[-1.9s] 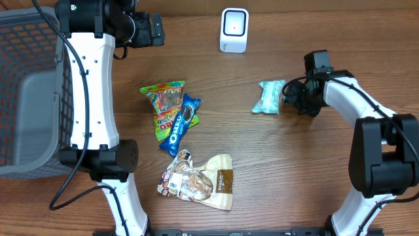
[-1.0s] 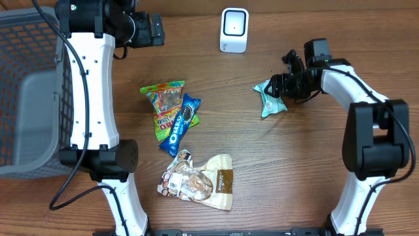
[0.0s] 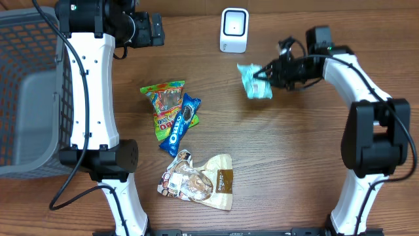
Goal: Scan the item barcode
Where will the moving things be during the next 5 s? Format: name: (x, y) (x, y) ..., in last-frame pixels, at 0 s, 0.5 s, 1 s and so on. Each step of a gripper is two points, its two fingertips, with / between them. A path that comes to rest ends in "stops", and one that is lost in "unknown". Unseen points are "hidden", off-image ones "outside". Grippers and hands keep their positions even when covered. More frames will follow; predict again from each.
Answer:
teal snack packet: (255, 81) (248, 40) (247, 22) (240, 16) hidden (232, 3) (234, 2) (224, 3) (219, 8) (218, 12) hidden
robot's right gripper: (256, 78)/(257, 79) (249, 38)/(251, 39) (252, 20)/(254, 20) (243, 16)/(246, 16) (228, 18)/(230, 16) (227, 1)/outside (233, 6)/(233, 4) (223, 9)/(223, 7) (218, 14)/(219, 13) (223, 21)/(223, 19) (266, 13)/(268, 11)

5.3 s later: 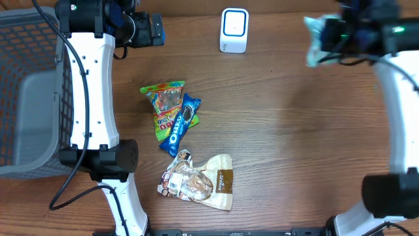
teal snack packet: (322, 41) (331, 71) (340, 101) (350, 132) stops
beige and brown snack pouch: (198, 181) (198, 181) (198, 181) (198, 181) (198, 181) (197, 182) (193, 185) (192, 191) (203, 172) (218, 133) (231, 105)
robot's right gripper: (327, 43)/(330, 43) (359, 104)/(362, 107) (331, 95)/(349, 105) (240, 129)/(258, 118) (204, 173)/(211, 147) (216, 188)/(219, 178) (205, 184)/(216, 167) (195, 201)/(204, 176) (203, 183)/(203, 183) (222, 147)/(222, 147) (239, 81)/(239, 81)

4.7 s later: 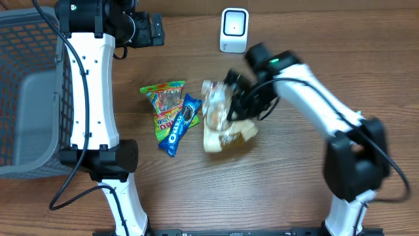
beige and brown snack pouch: (225, 118) (235, 96) (246, 74) (253, 50) (257, 22) (261, 12) (260, 15) (256, 17) (262, 21) (284, 26) (307, 32)
robot's right gripper: (232, 122)/(232, 122) (246, 81)/(246, 81) (259, 83)/(259, 83) (263, 51)/(263, 51) (268, 22)/(268, 22) (268, 22)/(268, 22) (274, 17)/(274, 17) (265, 25)/(265, 25) (267, 24)/(267, 24) (252, 33)/(252, 33) (312, 32)/(312, 32)

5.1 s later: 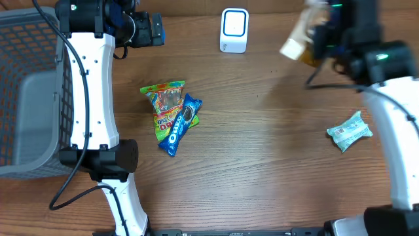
beige and brown snack pouch: (312, 33) (347, 74) (348, 98) stops
blue Oreo pack: (180, 125) (180, 125) (180, 125) (180, 125) (180, 125) (182, 125) (197, 125) (223, 121) (222, 121) (221, 116) (221, 104)
robot's right gripper: (333, 40)/(333, 40) (361, 90)/(361, 90) (346, 91)/(359, 100) (253, 82)/(266, 85) (187, 106)/(204, 107) (181, 130)/(189, 130) (200, 132)/(202, 132) (241, 125)/(256, 127) (233, 114)/(244, 115) (214, 126)/(230, 127) (221, 128)/(229, 129)

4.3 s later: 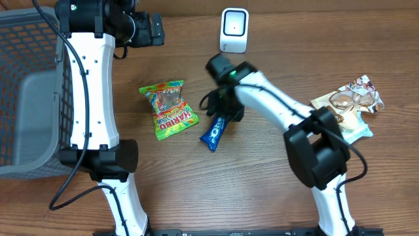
blue Oreo pack: (221, 121) (221, 109) (221, 96) (221, 84) (235, 68) (238, 60) (228, 102) (265, 101) (272, 103) (270, 108) hidden
robot's right gripper: (214, 118)/(231, 120) (220, 128)/(231, 130) (221, 126)/(223, 127) (222, 89)/(223, 89) (234, 74)/(234, 75) (236, 70)/(236, 70) (227, 115)/(229, 115) (266, 103)/(274, 99) (268, 110)/(280, 106) (267, 124)/(279, 118) (282, 118)/(294, 109)

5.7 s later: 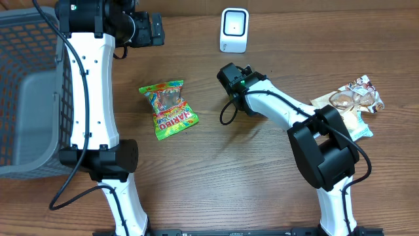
blue Oreo pack: hidden (273, 105) (278, 103) (262, 108) (238, 116) (240, 120) (242, 123) stops
robot's right gripper: (266, 103)/(278, 93) (269, 99)/(281, 91) (273, 99)/(282, 92) (271, 100)/(272, 100) (226, 102)/(227, 102) (245, 110)/(258, 113) (259, 100)/(275, 98) (228, 125)/(240, 114) (235, 128)/(246, 117) (230, 132)/(242, 122) (230, 126)/(242, 116)

